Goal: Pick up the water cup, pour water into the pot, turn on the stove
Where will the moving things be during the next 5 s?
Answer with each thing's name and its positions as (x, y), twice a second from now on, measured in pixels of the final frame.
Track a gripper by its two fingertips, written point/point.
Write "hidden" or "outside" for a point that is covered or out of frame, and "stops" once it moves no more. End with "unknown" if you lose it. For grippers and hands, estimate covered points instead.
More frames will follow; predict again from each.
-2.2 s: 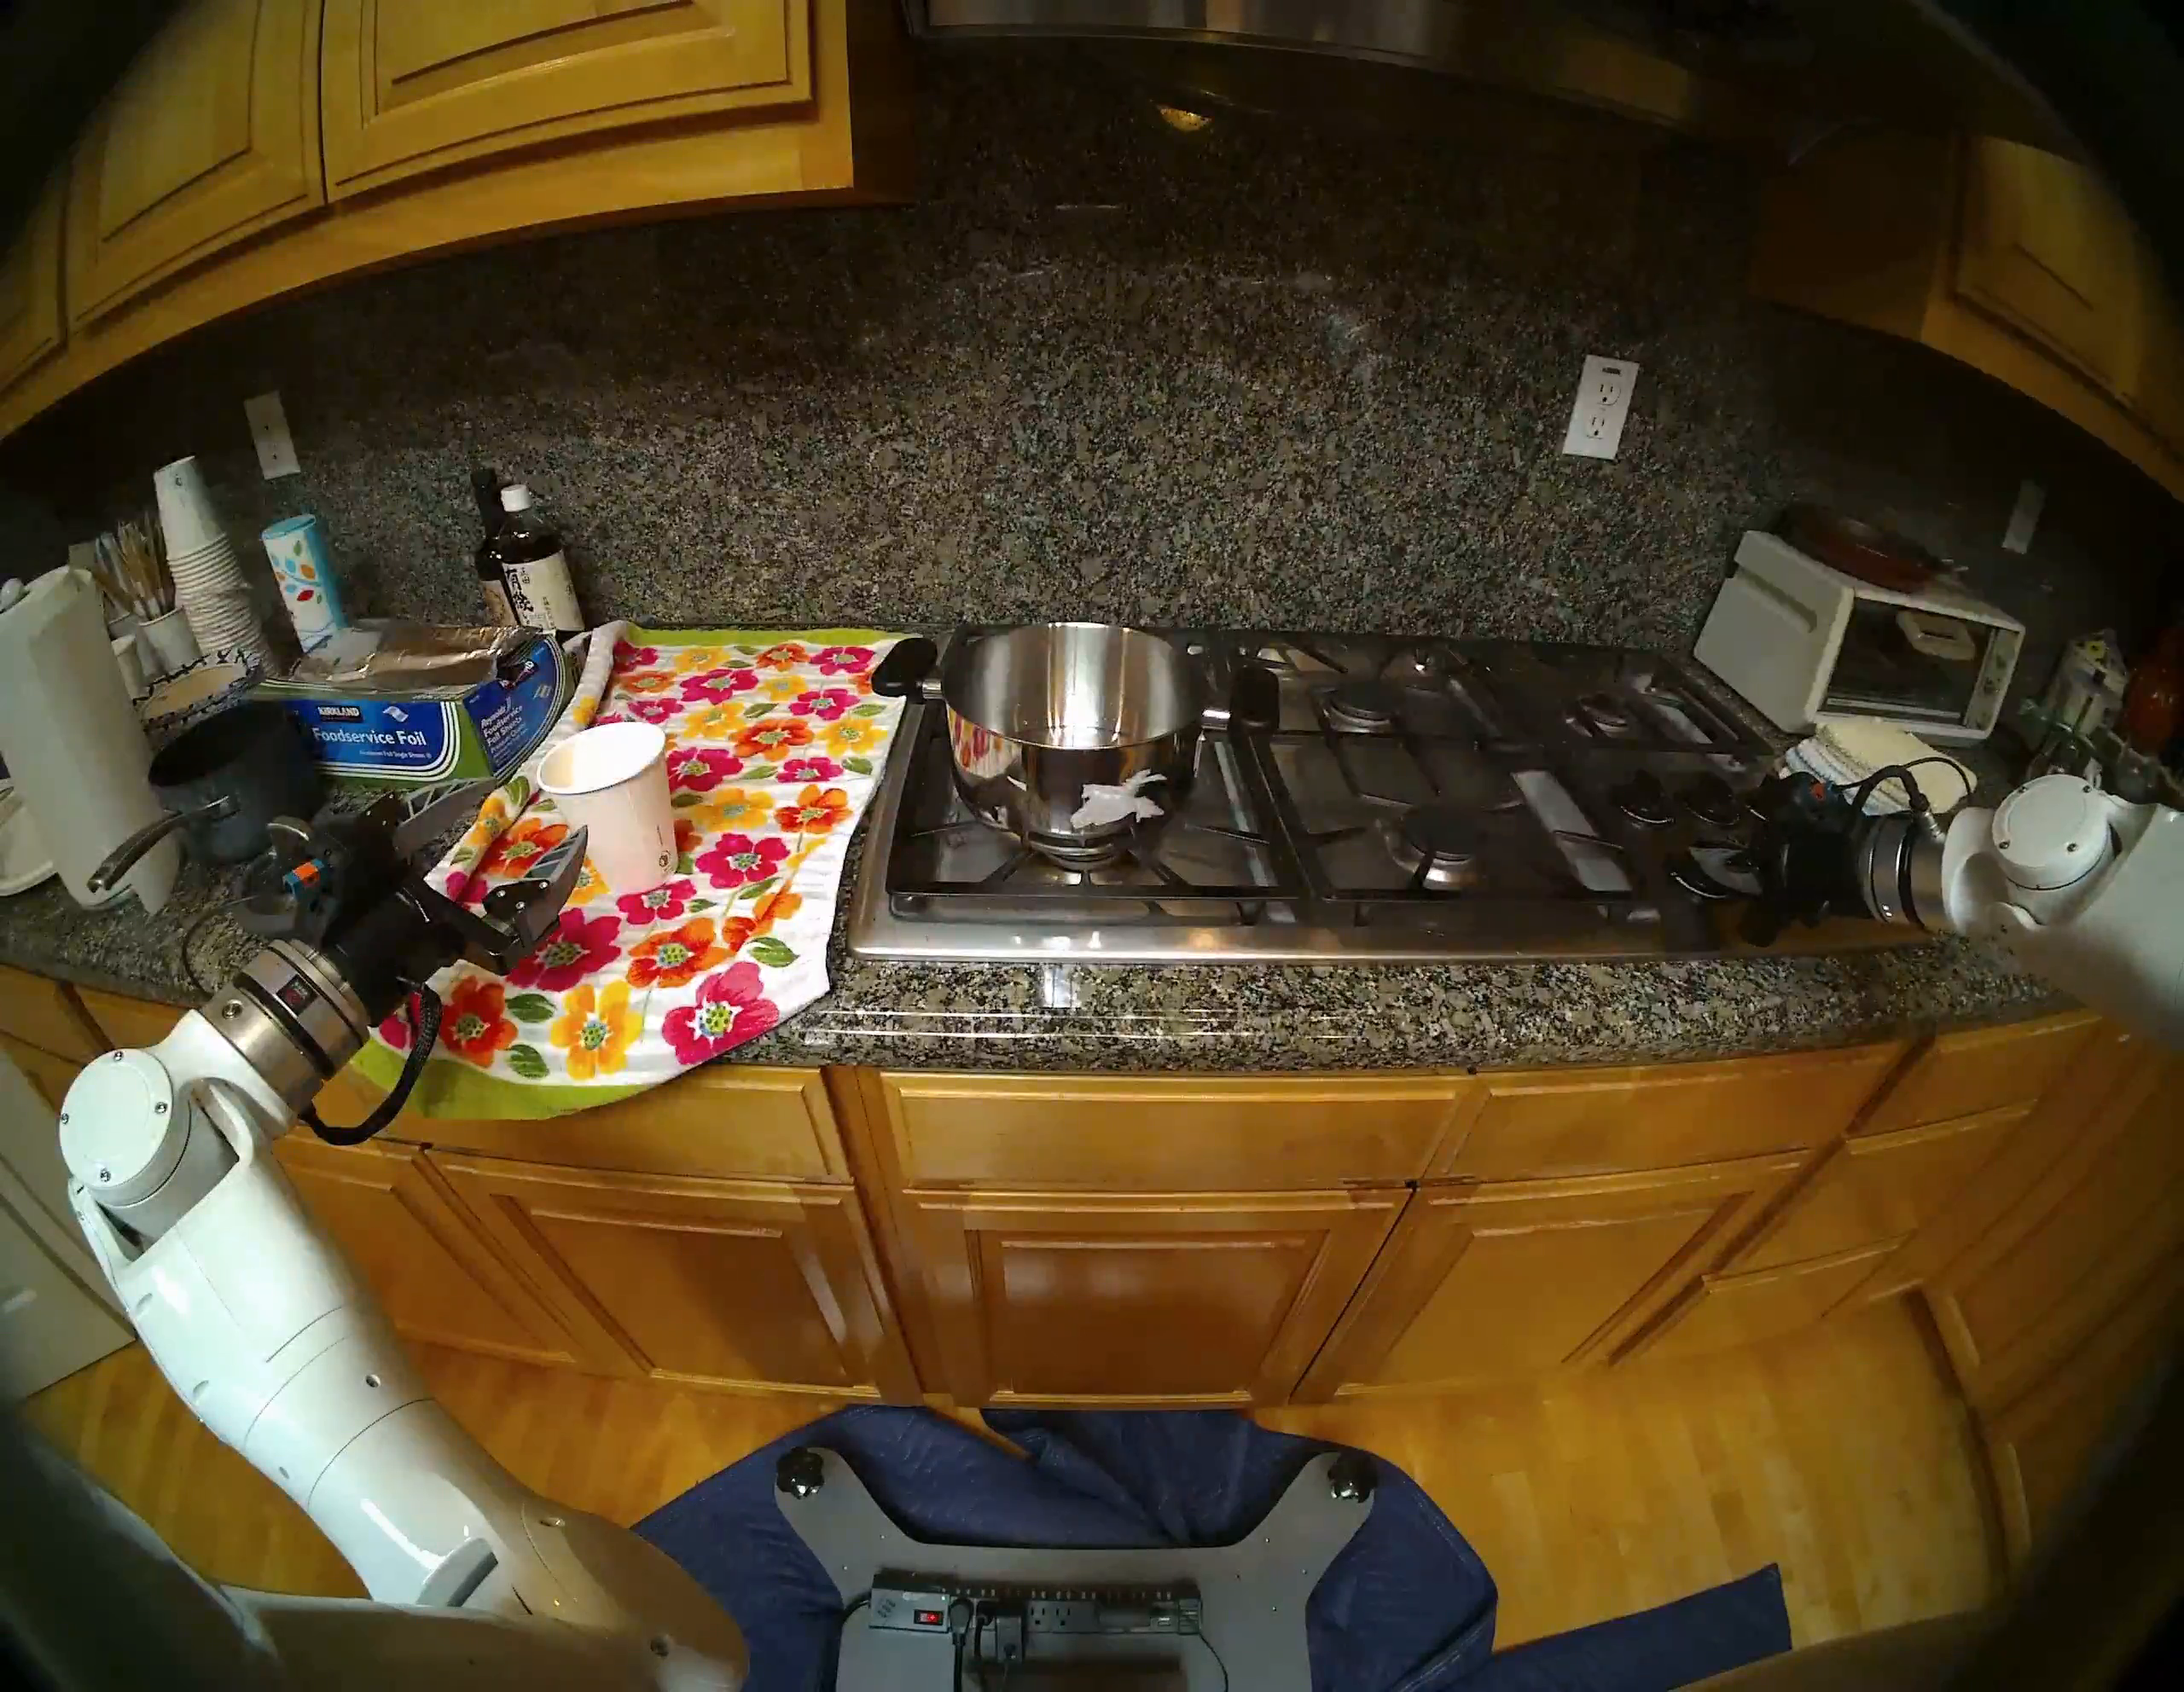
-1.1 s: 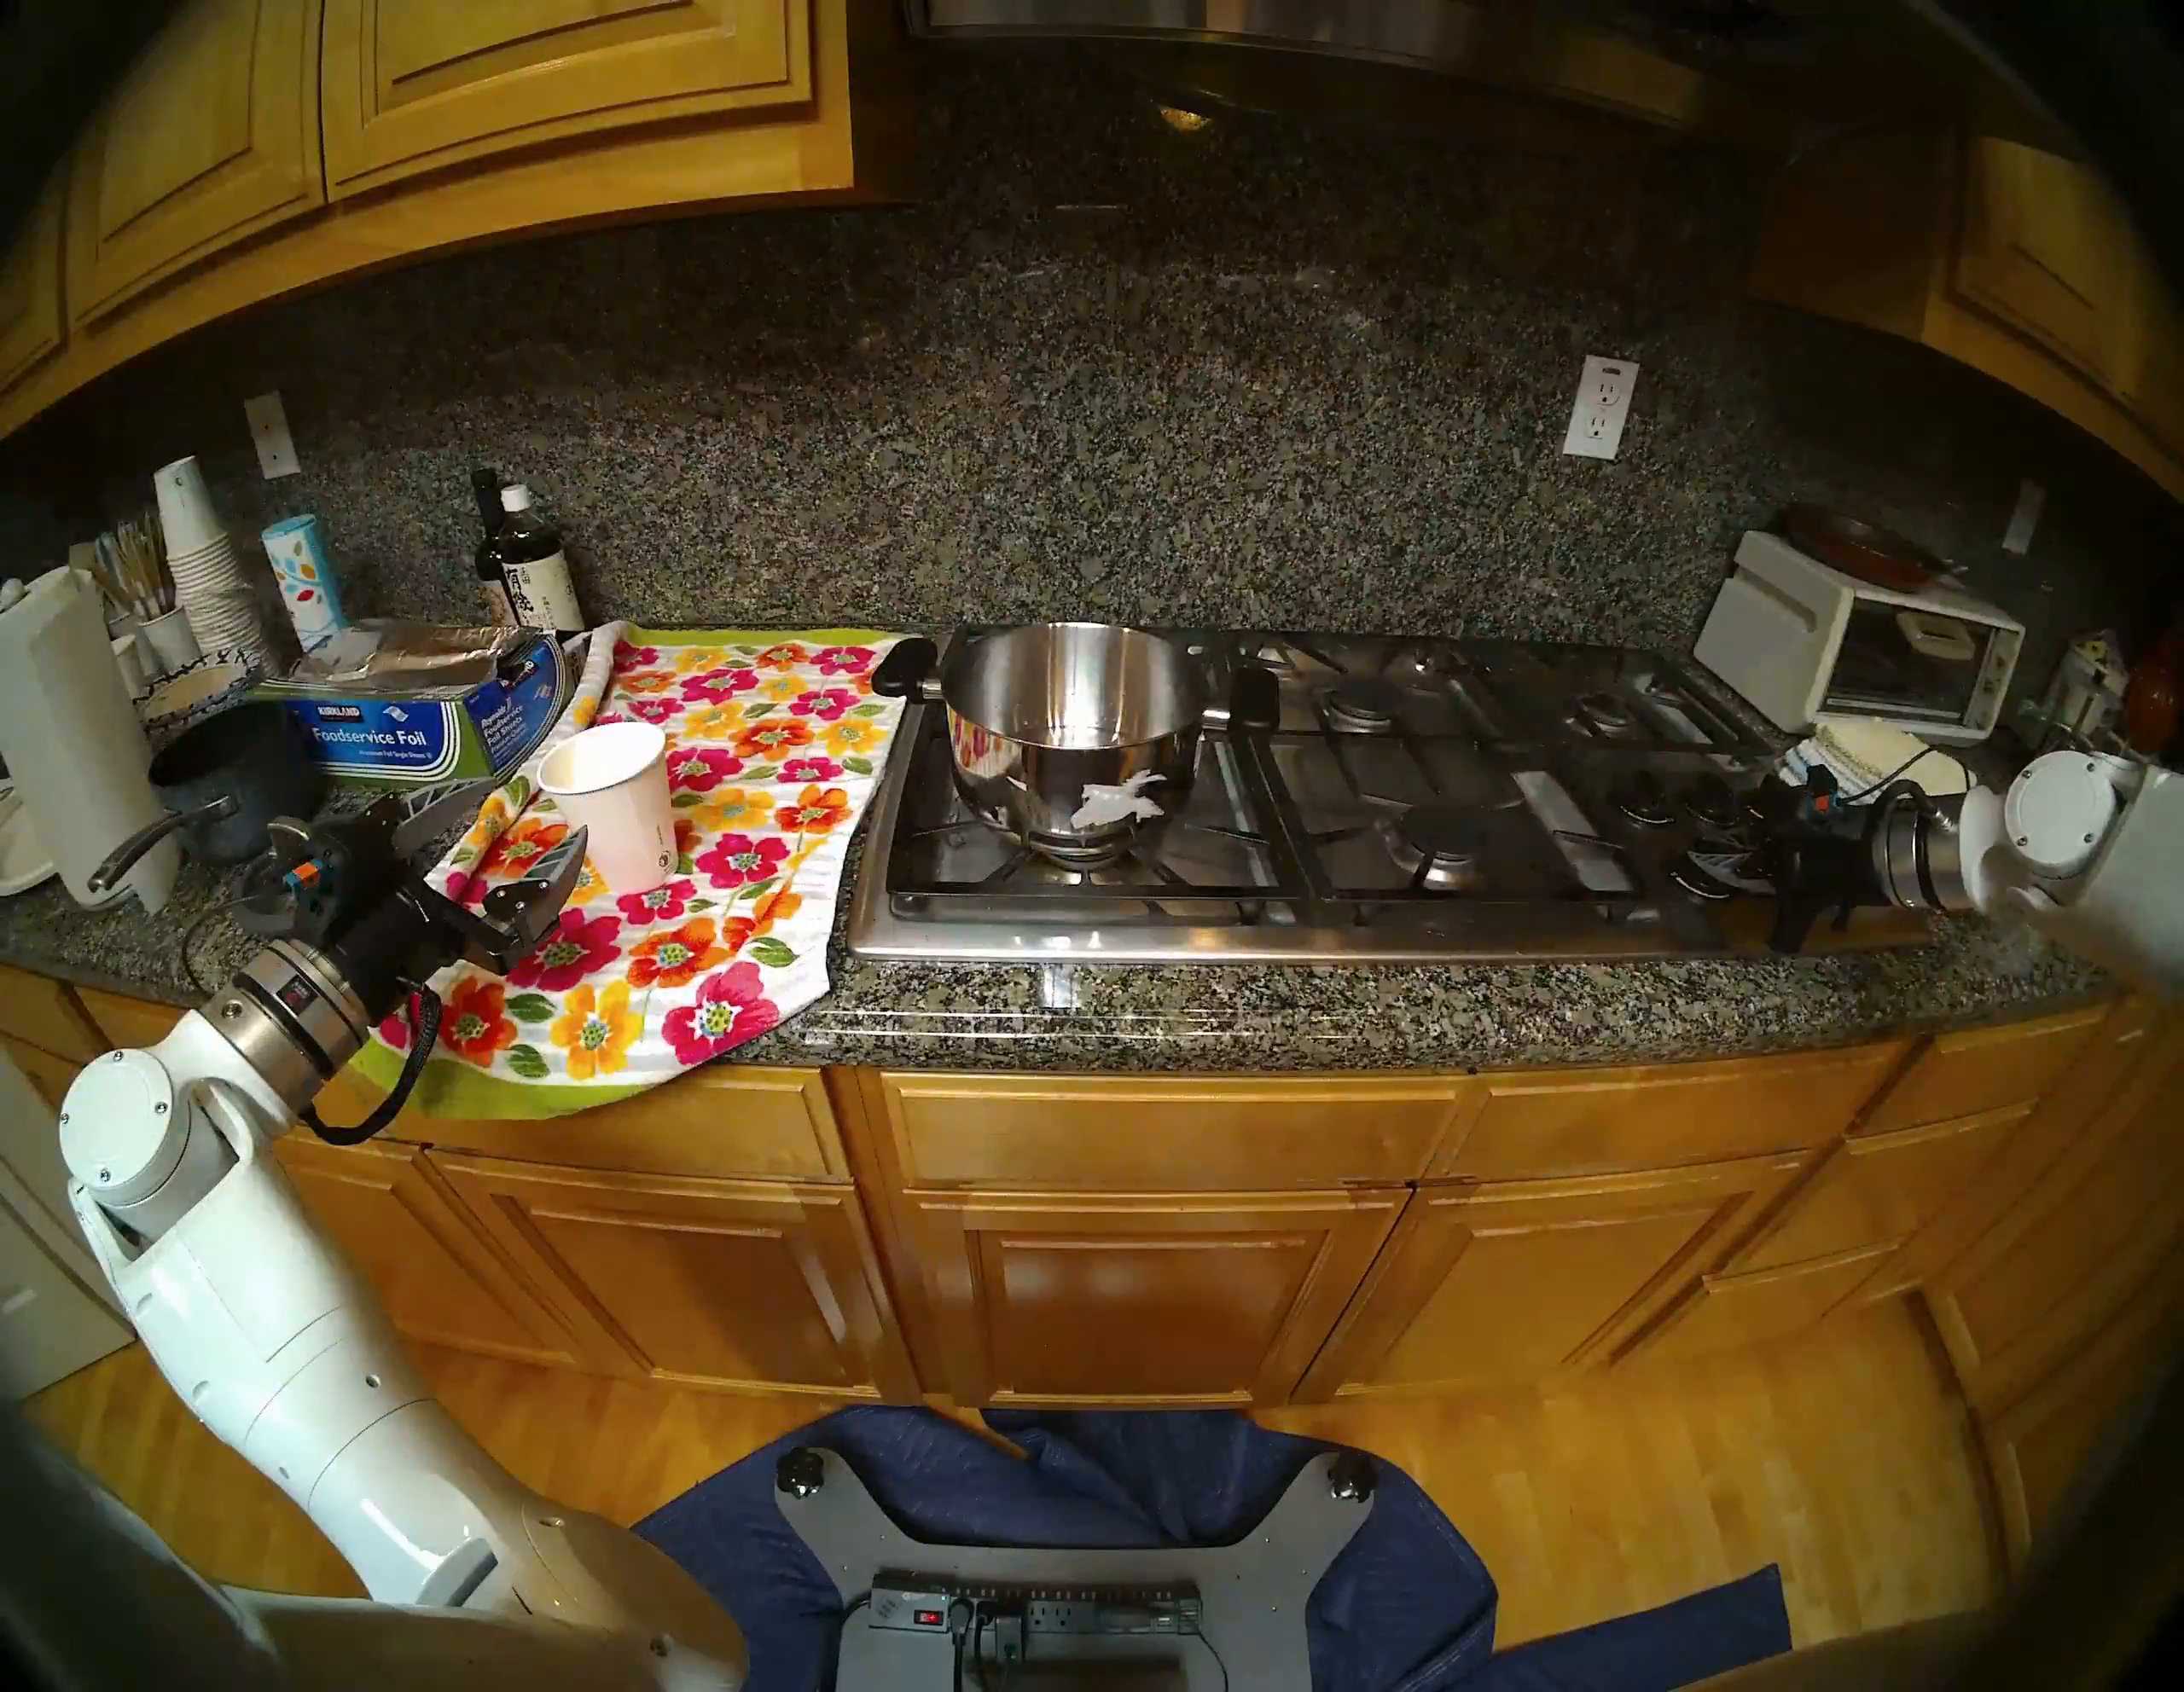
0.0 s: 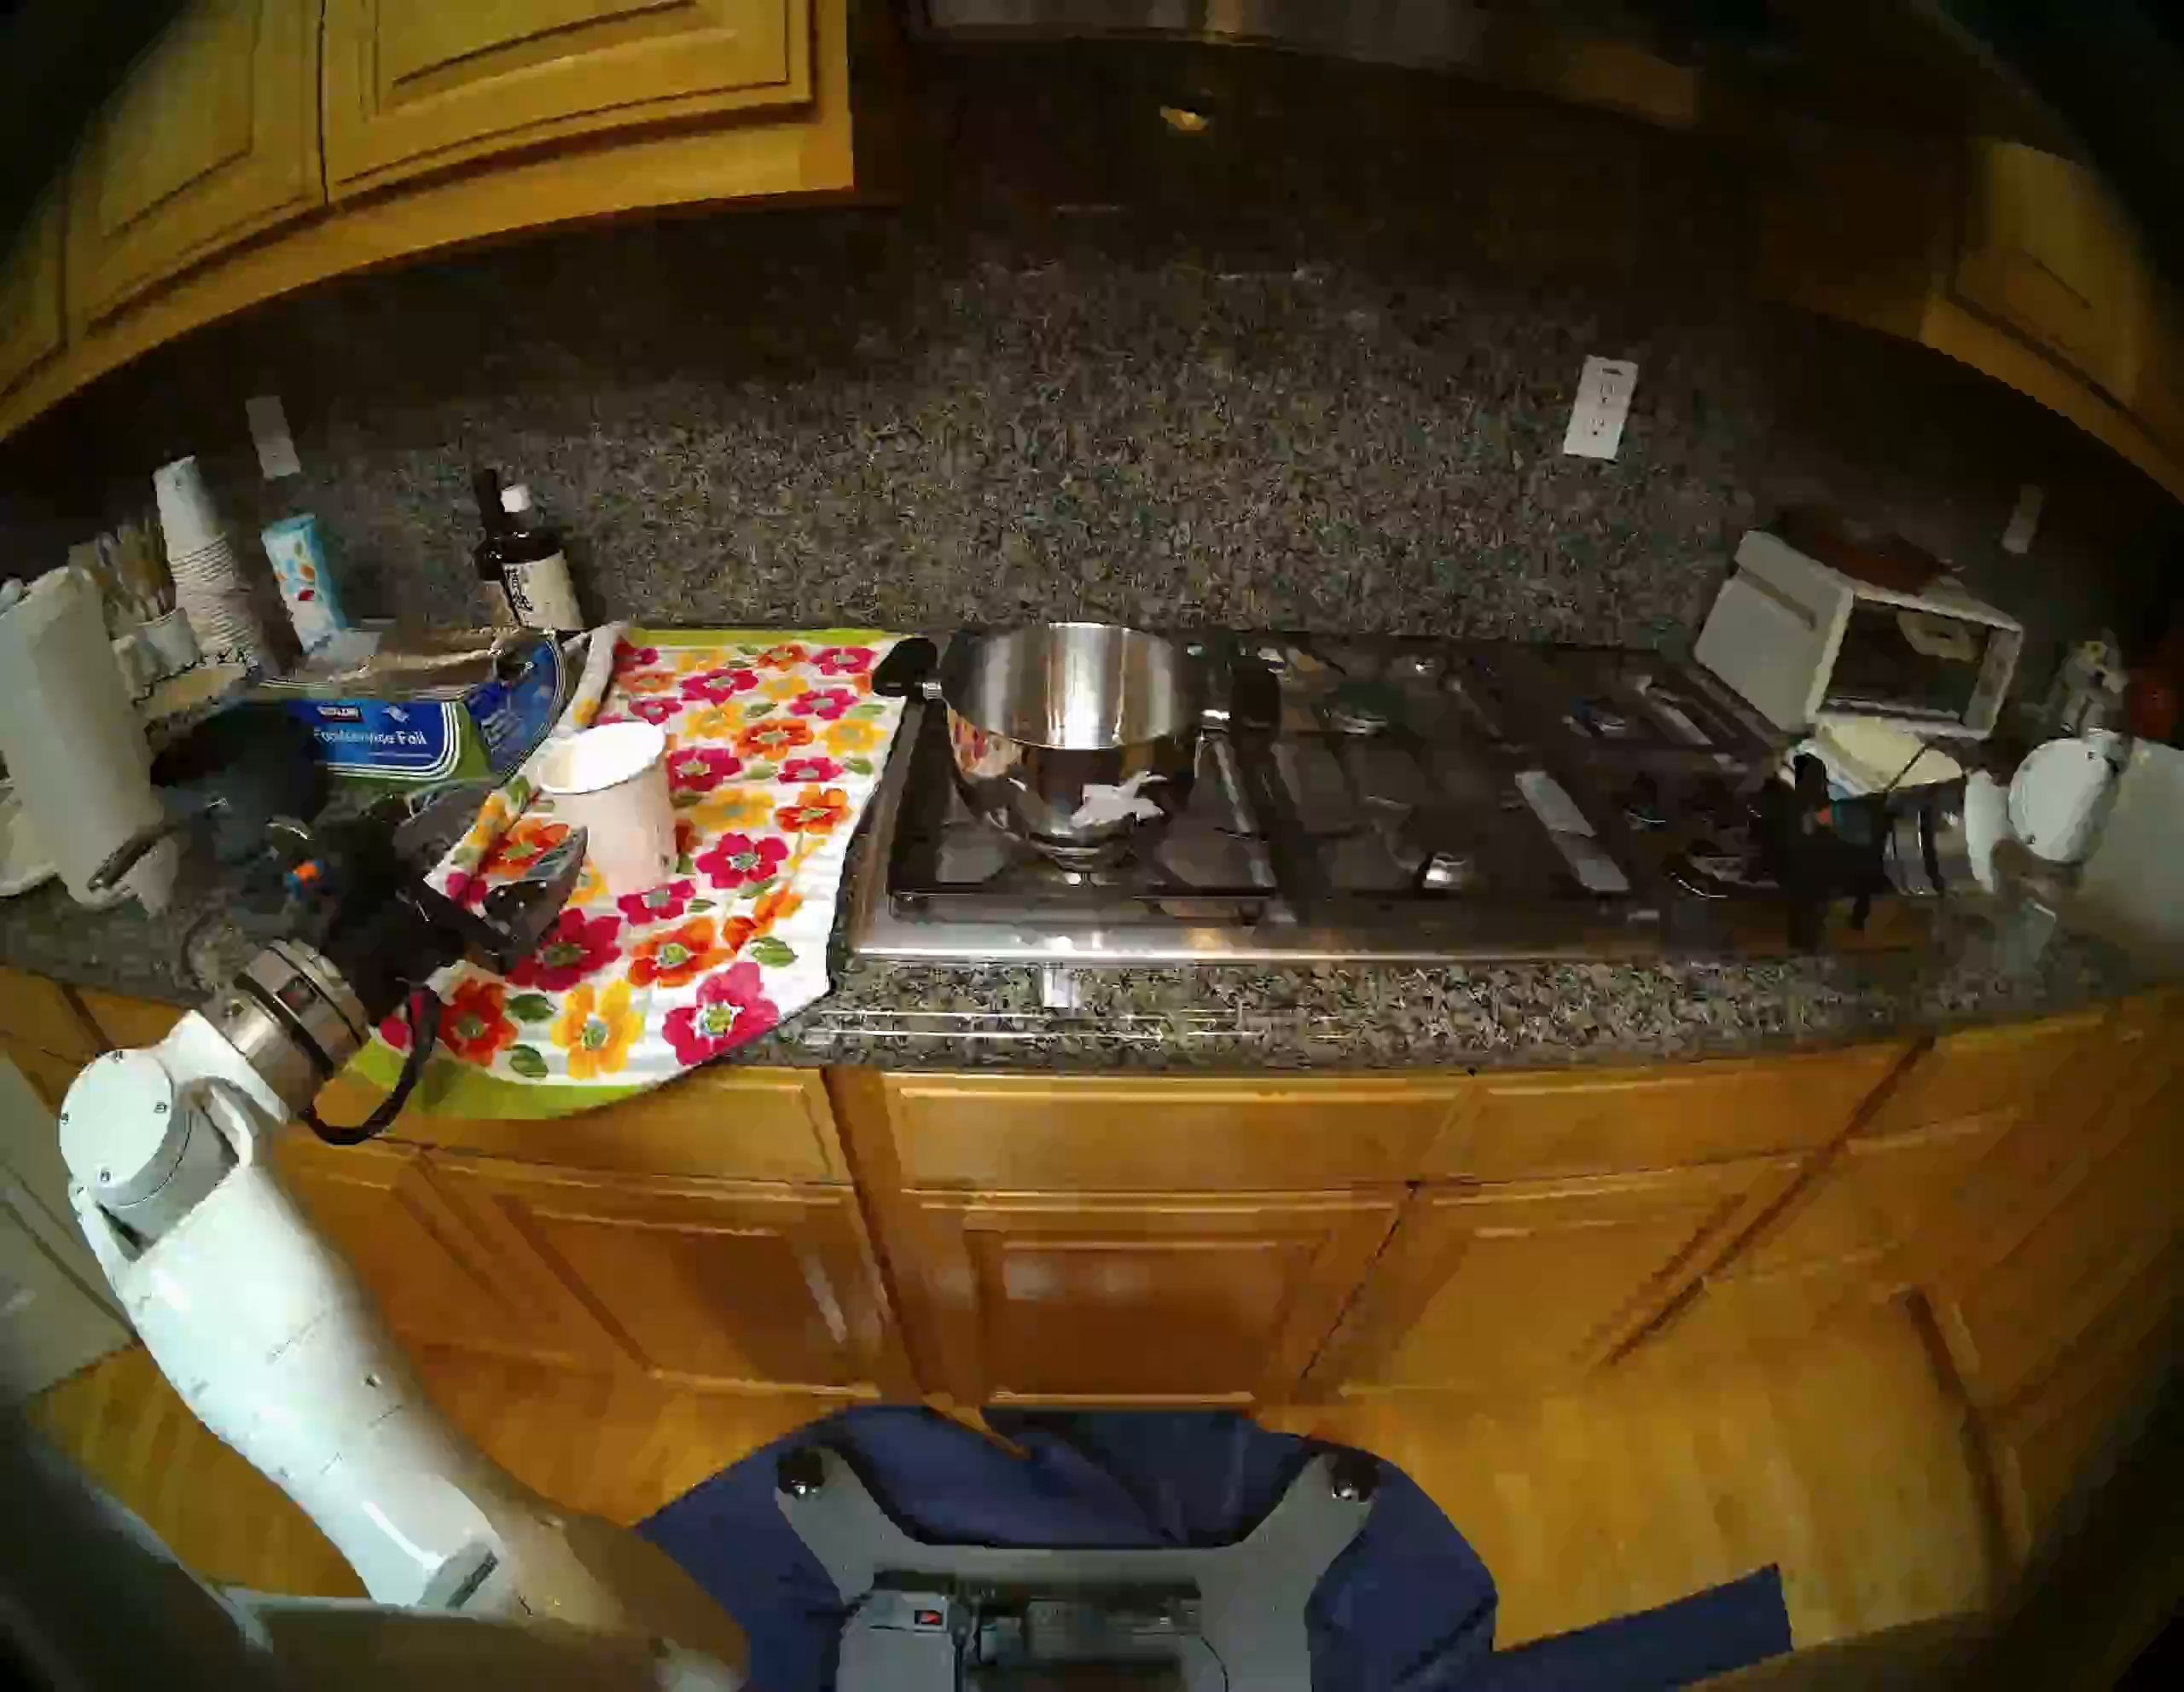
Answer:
right gripper: (1689, 877)/(1689, 853) (1686, 877)/(1689, 853) (1682, 877)/(1689, 853) (1680, 877)/(1689, 853) (1681, 876)/(1691, 852) (1684, 874)/(1694, 850) (1688, 872)/(1697, 849) (1695, 867)/(1699, 846) (1710, 866)/(1710, 843) (1773, 861)/(1770, 837) (1833, 768)/(1828, 746)

